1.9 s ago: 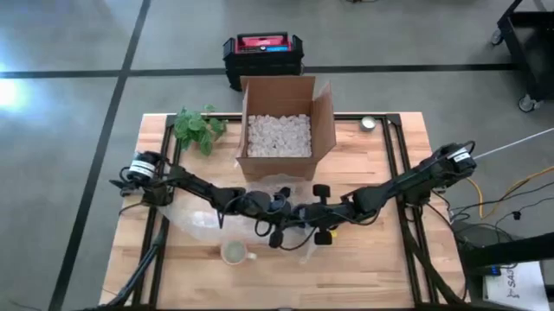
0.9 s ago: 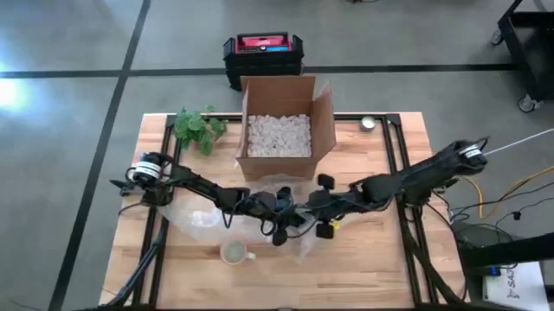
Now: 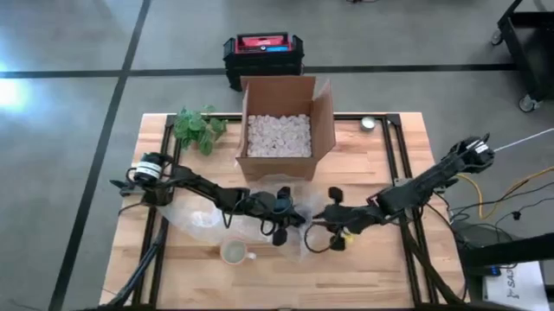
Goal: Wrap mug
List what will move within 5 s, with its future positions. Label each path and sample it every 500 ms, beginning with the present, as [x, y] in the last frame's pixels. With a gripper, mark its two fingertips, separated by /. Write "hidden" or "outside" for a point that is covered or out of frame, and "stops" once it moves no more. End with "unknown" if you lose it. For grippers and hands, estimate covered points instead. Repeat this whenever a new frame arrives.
left gripper: [306, 219]/[304, 224] [305, 217]/[303, 222] [305, 217]/[302, 222] [305, 217]/[302, 223] [305, 216]/[302, 223] [307, 212]/[302, 224] [306, 212]/[301, 225] [305, 212]/[300, 225] [300, 208]/[297, 218] [296, 204]/[294, 210] [293, 204]/[292, 208]
right gripper: [313, 217]/[314, 221] [306, 215]/[307, 220] [319, 218]/[320, 223] [319, 217]/[320, 222] [303, 213]/[304, 218] [302, 215]/[303, 220] [325, 210]/[325, 215] [344, 205]/[344, 211] [326, 208]/[326, 216] [308, 212]/[308, 221] [293, 215]/[294, 225]

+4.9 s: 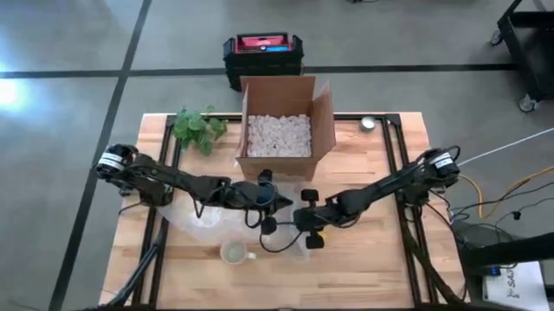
left gripper: [293, 201]/[292, 205] [295, 212]/[294, 217] [295, 212]/[294, 217] [295, 212]/[294, 217] [295, 212]/[294, 217] [295, 212]/[294, 217] [295, 212]/[294, 217] [295, 212]/[294, 217] [293, 210]/[291, 216] [285, 201]/[280, 211] [291, 210]/[290, 217]
right gripper: [293, 215]/[294, 225] [292, 214]/[293, 224] [292, 213]/[293, 222] [294, 211]/[295, 218] [299, 208]/[299, 215] [298, 209]/[299, 216] [297, 211]/[298, 217] stops

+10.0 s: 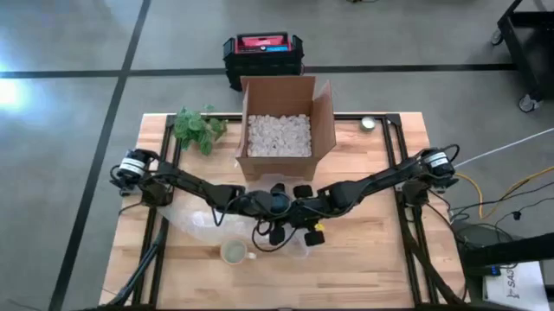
right gripper: [290, 217]/[291, 222] [290, 217]/[291, 222] [290, 217]/[291, 222] [291, 215]/[292, 220] [293, 213]/[294, 218] [299, 214]/[300, 219] [309, 221]/[310, 228] [293, 216]/[295, 223] [293, 214]/[294, 219] [301, 208]/[301, 214] [298, 209]/[299, 215]

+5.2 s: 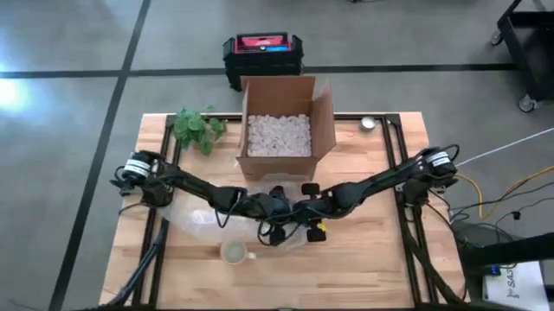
left gripper: [294, 214]/[293, 219] [290, 213]/[289, 219] [286, 211]/[284, 218] [280, 209]/[277, 216] [268, 207]/[265, 214] [256, 205]/[253, 212] [259, 205]/[255, 212] [267, 205]/[263, 212] [272, 205]/[268, 212] [268, 208]/[264, 214] [266, 206]/[263, 212]

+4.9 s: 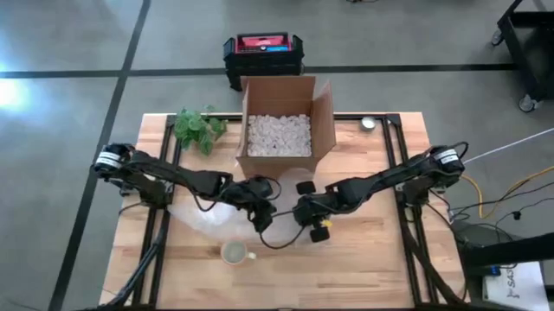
left gripper: [264, 206]/[261, 212] [276, 209]/[273, 214] [299, 212]/[297, 215] [305, 214]/[303, 218] [310, 215]/[308, 220] [311, 216]/[310, 220] [311, 216]/[309, 220] [306, 214]/[303, 221] [297, 219]/[294, 226] [304, 217]/[302, 223] [311, 216]/[310, 222]
right gripper: [295, 211]/[296, 216] [295, 211]/[296, 216] [318, 206]/[319, 211] [311, 210]/[313, 216] [307, 209]/[309, 215] [308, 206]/[309, 212] [308, 210]/[309, 215] stops

